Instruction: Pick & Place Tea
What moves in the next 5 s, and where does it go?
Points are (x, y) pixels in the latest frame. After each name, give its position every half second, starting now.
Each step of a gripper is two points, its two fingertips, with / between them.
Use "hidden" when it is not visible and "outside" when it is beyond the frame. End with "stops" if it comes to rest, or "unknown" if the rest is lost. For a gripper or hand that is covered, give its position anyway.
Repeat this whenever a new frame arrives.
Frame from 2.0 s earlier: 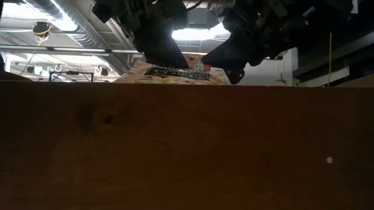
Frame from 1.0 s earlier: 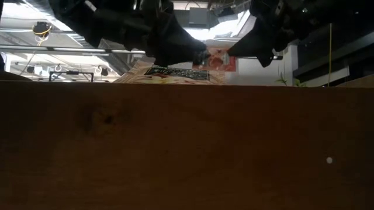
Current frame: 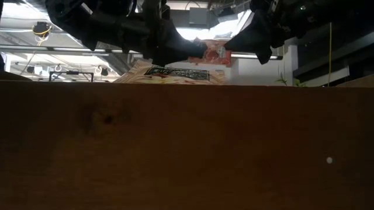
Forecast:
orange peach tea packet: (210, 53) (211, 58) (212, 56) (218, 56) (219, 59) (213, 64) (223, 57) (250, 41) (277, 19) (297, 2) (293, 7)
wooden tea box: (181, 149) (181, 149) (181, 149) (181, 149) (181, 149) (181, 149) (181, 149) (181, 149) (181, 149) (180, 148) (174, 144)
robot's left gripper: (203, 54)/(203, 54) (199, 60)/(199, 60) (198, 57)/(198, 57) (204, 56)/(204, 55) (208, 51)/(208, 51) (199, 59)/(199, 59) (198, 61)/(198, 59) (192, 67)/(192, 65) (168, 12)/(166, 6) outside outside
robot's right gripper: (226, 48)/(226, 49) (235, 41)/(233, 49) (240, 31)/(233, 47) (218, 29)/(213, 42) (210, 43)/(207, 51) (207, 42)/(206, 44) (210, 47)/(209, 47) (246, 16)/(246, 16) (265, 5)/(265, 5) outside outside

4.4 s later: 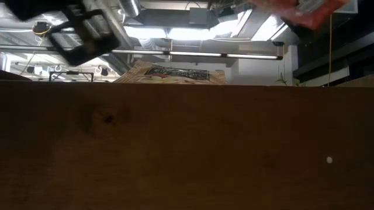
orange peach tea packet: (298, 1) (293, 6) (289, 11) (280, 22) (256, 56) (238, 89) (239, 106) (238, 115) (240, 116) (244, 116) (248, 116)
wooden tea box: (181, 149) (175, 145) (169, 140) (165, 136) (171, 135) (175, 134) stops
robot's left gripper: outside outside (53, 135)/(53, 135) (104, 121)/(104, 121) (143, 56)/(143, 56) outside outside outside outside (168, 26)/(168, 25) (169, 40)/(169, 40)
robot's right gripper: outside outside outside outside (254, 27)/(254, 28) (240, 67)/(240, 67) (237, 68)/(239, 73) (233, 65)/(231, 77) (247, 76)/(241, 88) (255, 83)/(248, 94) (259, 86)/(253, 99)

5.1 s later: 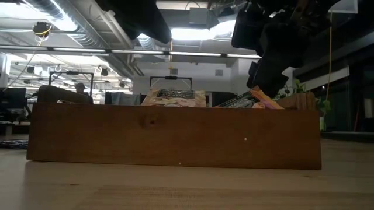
orange peach tea packet: (248, 116) (246, 115) (244, 115) (241, 114) (241, 101) (241, 104) (241, 107) stops
robot's left gripper: (169, 40)/(169, 40) (170, 40)/(169, 40) (170, 40)/(169, 40) (170, 40)/(170, 40) (177, 42)/(177, 42) (177, 42)/(177, 42) (177, 42)/(177, 42) (168, 27)/(168, 27) (148, 52)/(148, 52) (146, 80)/(146, 79) (154, 81)/(154, 81)
robot's right gripper: (258, 86)/(252, 99) (257, 96)/(252, 108) (245, 99)/(245, 99) (241, 90)/(241, 90) (241, 74)/(241, 74) (245, 68)/(245, 69) (247, 66)/(245, 71) (254, 65)/(251, 70) (263, 61)/(260, 66) (292, 112)/(290, 114) (308, 135)/(311, 142)

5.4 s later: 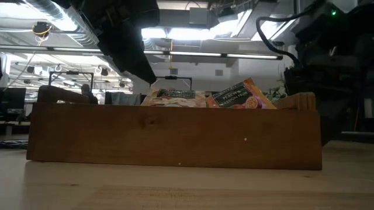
robot's left gripper: (155, 82)/(154, 81) (155, 81)/(155, 81) (155, 81)/(155, 81) (167, 73)/(167, 72) (195, 50)/(195, 49) (211, 76)/(213, 69) (210, 95)/(212, 87) stops
robot's right gripper: (313, 140)/(316, 150) (305, 132)/(306, 141) (305, 134)/(306, 135) (306, 147)/(306, 148) (294, 139)/(294, 139) (280, 129)/(280, 129) (258, 113)/(258, 113) (263, 114)/(263, 115) (266, 110)/(265, 118) (272, 120)/(272, 129) (271, 141)/(272, 149)

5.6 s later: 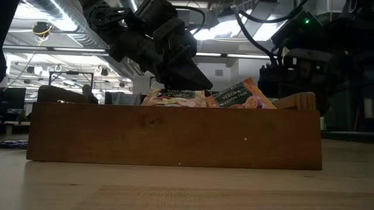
robot's left gripper: (210, 95)/(211, 88) (210, 95)/(211, 88) (207, 98)/(209, 90) (198, 112)/(199, 106) (194, 140)/(194, 136) (194, 150)/(194, 148) (201, 145)/(201, 145) (202, 144)/(202, 144) (202, 143)/(202, 143) (203, 140)/(203, 139) (205, 112)/(205, 112)
robot's right gripper: (276, 140)/(277, 149) (275, 142)/(275, 147) (267, 152)/(267, 156) (263, 149)/(264, 154) (250, 136)/(250, 141) (258, 144)/(258, 149) (251, 134)/(252, 146) (249, 136)/(249, 140) (251, 140)/(251, 140) (254, 141)/(254, 141) (255, 140)/(255, 141)

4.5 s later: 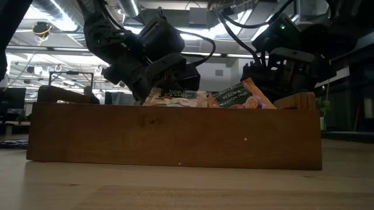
robot's left gripper: (203, 140)/(203, 139) (205, 112)/(205, 112) (204, 113)/(204, 113) (204, 113)/(204, 113) (204, 113)/(204, 113) (206, 111)/(206, 111) (219, 86)/(219, 86) (243, 90)/(243, 90) (264, 114)/(264, 114) (261, 130)/(261, 130) (255, 148)/(255, 148)
robot's right gripper: (254, 141)/(254, 141) (255, 140)/(255, 141) (260, 138)/(260, 138) (277, 153)/(277, 154) (288, 153)/(288, 153) (283, 114)/(283, 116) (294, 115)/(294, 120) (317, 128)/(318, 131) (320, 130)/(322, 132) (312, 131)/(314, 134) (307, 132)/(311, 135)

